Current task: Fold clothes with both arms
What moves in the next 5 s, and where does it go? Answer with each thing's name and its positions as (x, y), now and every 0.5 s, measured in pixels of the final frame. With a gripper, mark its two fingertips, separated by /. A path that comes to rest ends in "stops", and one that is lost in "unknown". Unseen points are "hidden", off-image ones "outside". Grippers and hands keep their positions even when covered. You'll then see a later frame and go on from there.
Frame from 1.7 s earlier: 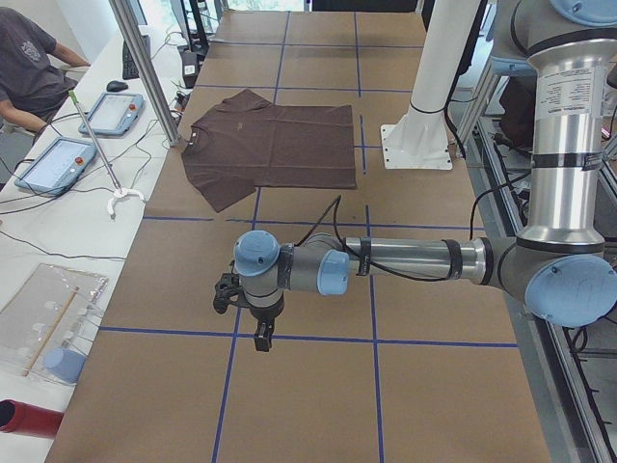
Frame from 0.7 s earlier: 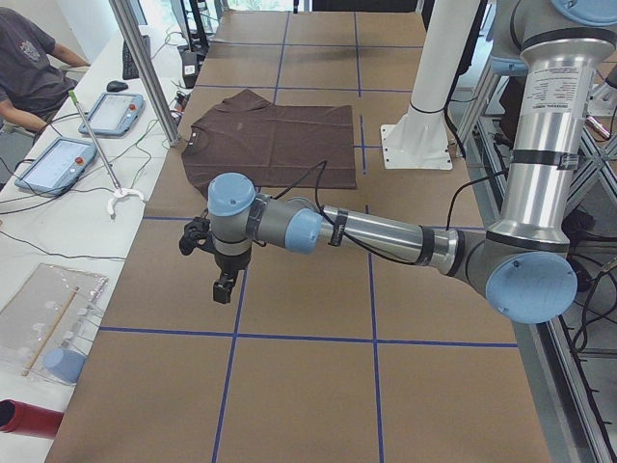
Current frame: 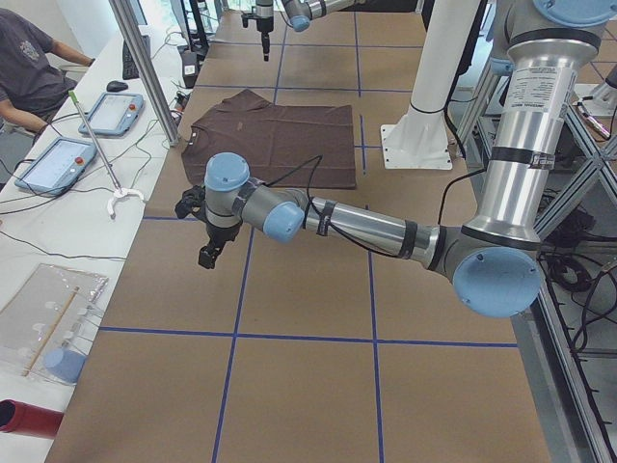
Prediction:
robot's left gripper: (211, 265)/(230, 241) (213, 256)/(232, 233) (212, 253)/(231, 230) (212, 253)/(231, 230) (211, 252)/(230, 229) (210, 251)/(230, 228) (210, 251)/(230, 228) (210, 251)/(229, 228) (208, 251)/(227, 227) (204, 245)/(223, 222) (210, 212)/(222, 188)
robot's right gripper: (267, 62)/(266, 55) (248, 78)/(248, 70) (246, 89)/(246, 80) (245, 93)/(246, 83) (248, 95)/(248, 86) (248, 95)/(248, 90) (243, 93)/(243, 92) (232, 91)/(232, 91) (232, 104)/(232, 104) (233, 108)/(233, 103) (243, 99)/(244, 90)

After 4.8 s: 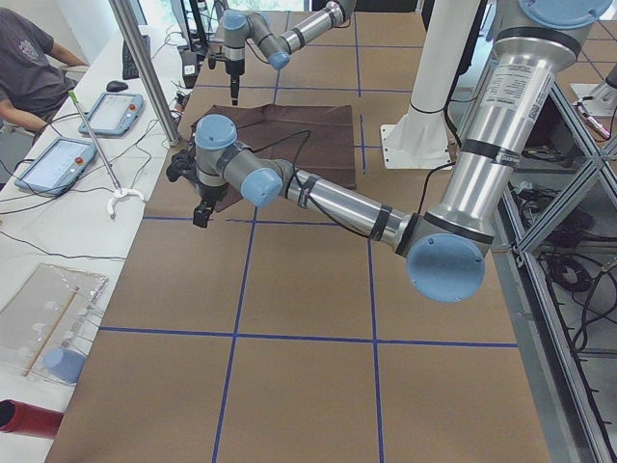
robot's left gripper: (204, 226)/(219, 202) (220, 194)/(227, 172) (216, 194)/(220, 173) (210, 206)/(213, 187) (213, 213)/(216, 194) (215, 215)/(219, 196) (215, 213)/(218, 198) (214, 204)/(215, 199) (210, 170)/(210, 169) (216, 147)/(216, 146) (230, 148)/(230, 147)
robot's right gripper: (236, 106)/(237, 97) (260, 83)/(262, 73) (280, 69)/(282, 60) stops

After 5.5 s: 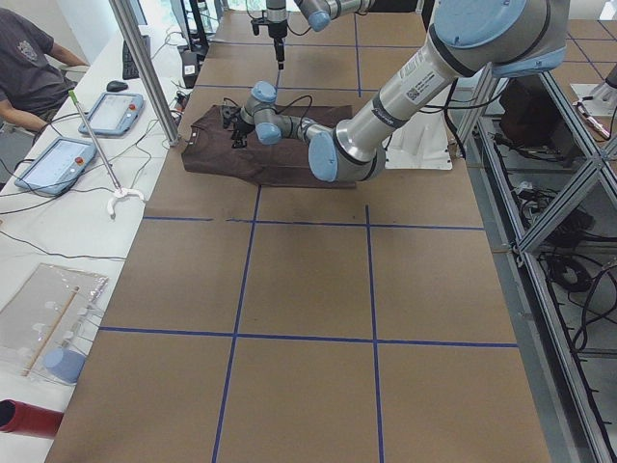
robot's left gripper: (234, 147)/(233, 141) (235, 148)/(235, 130) (259, 160)/(261, 140) (285, 164)/(289, 142) (288, 159)/(291, 137) (288, 158)/(291, 136) (288, 158)/(291, 135) (288, 158)/(291, 136) (288, 158)/(291, 136) (293, 161)/(294, 139) (332, 173)/(325, 153)
robot's right gripper: (282, 70)/(280, 61) (285, 70)/(282, 62) (301, 77)/(300, 68) (329, 98)/(331, 89) (343, 107)/(346, 97) (348, 111)/(350, 101) (349, 114)/(351, 104) (349, 114)/(350, 107) (349, 111)/(349, 110) (349, 109)/(349, 108) (344, 100)/(344, 100)

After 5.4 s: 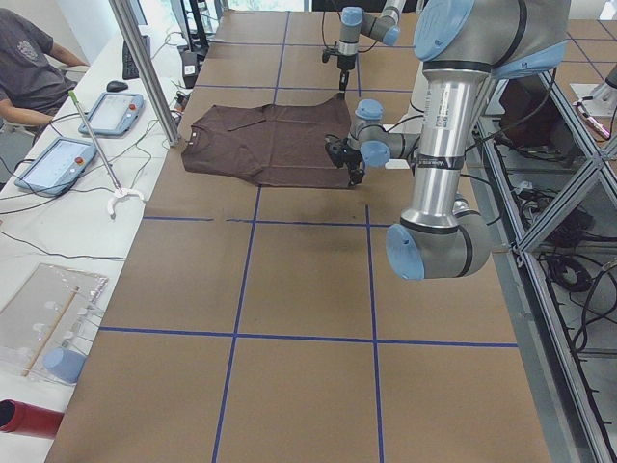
dark brown T-shirt: (272, 144) (272, 144) (272, 144) (274, 144) (283, 144) (292, 144) (299, 144) (300, 147) (293, 150) (279, 154) (273, 154)
robot's left gripper: (349, 186)/(339, 168) (357, 193)/(348, 178) (356, 193)/(348, 180) (353, 190)/(349, 183) (350, 181)/(350, 181) (354, 172)/(354, 171) (388, 154)/(388, 154) (382, 148)/(382, 147) (337, 144)/(336, 143) (287, 157)/(287, 156) (254, 174)/(254, 173)
robot's right gripper: (342, 99)/(342, 99) (341, 100)/(341, 99) (340, 99)/(340, 99) (340, 99)/(340, 99) (340, 99)/(340, 99) (345, 94)/(345, 94) (367, 83)/(367, 83) (357, 81)/(357, 81) (317, 83)/(317, 83) (282, 88)/(282, 88) (256, 94)/(256, 94)

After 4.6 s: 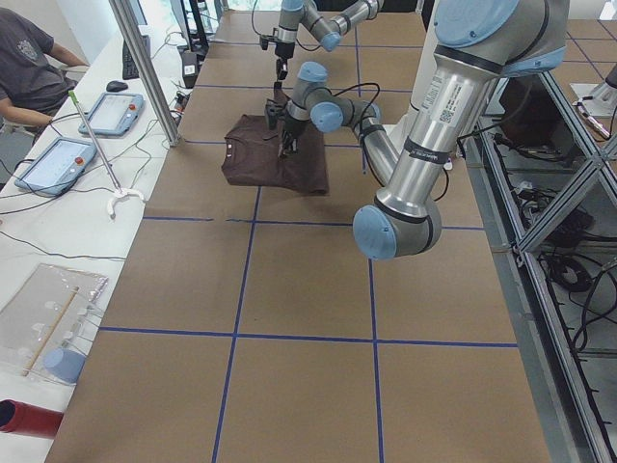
dark brown T-shirt: (278, 154) (272, 154) (269, 154) (269, 154) (269, 155) (269, 155) (269, 155) (269, 155) (269, 155) (272, 153) (294, 138)
robot's left gripper: (282, 159)/(282, 158) (251, 175)/(251, 175) (240, 180)/(240, 179) (235, 177)/(235, 177) (230, 177)/(228, 166) (232, 167)/(228, 149) (238, 155)/(233, 137) (239, 152)/(234, 134) (239, 150)/(234, 131) (240, 147)/(235, 128) (245, 146)/(241, 127)
robot's right gripper: (278, 89)/(278, 88) (254, 94)/(254, 94) (245, 96)/(245, 95) (241, 97)/(241, 96) (242, 101)/(242, 95) (267, 109)/(268, 100) (291, 112)/(294, 103) (297, 116)/(299, 107) (299, 115)/(300, 112) (300, 112)/(300, 112) (330, 101)/(330, 101)

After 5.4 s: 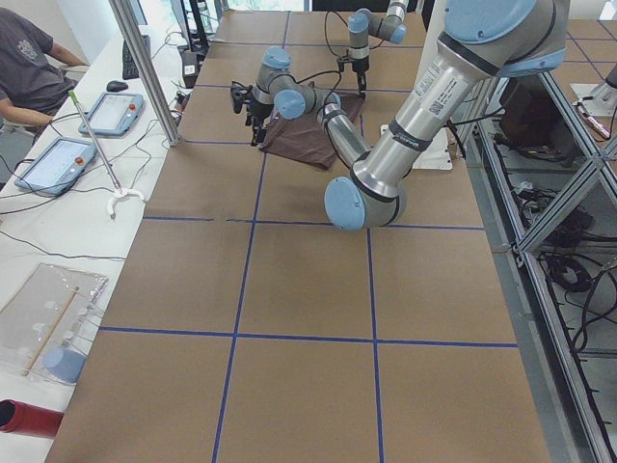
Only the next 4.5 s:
robot's left gripper: (253, 146)/(248, 127) (263, 144)/(258, 125) (310, 154)/(302, 138) (344, 161)/(334, 149) (336, 163)/(327, 151) (333, 166)/(325, 155) (332, 167)/(325, 158) (329, 165)/(327, 163) (316, 163)/(316, 163) (283, 169)/(283, 169)
robot's right gripper: (364, 98)/(364, 98) (377, 99)/(375, 95) (354, 90)/(352, 84) (337, 80)/(336, 75) stops

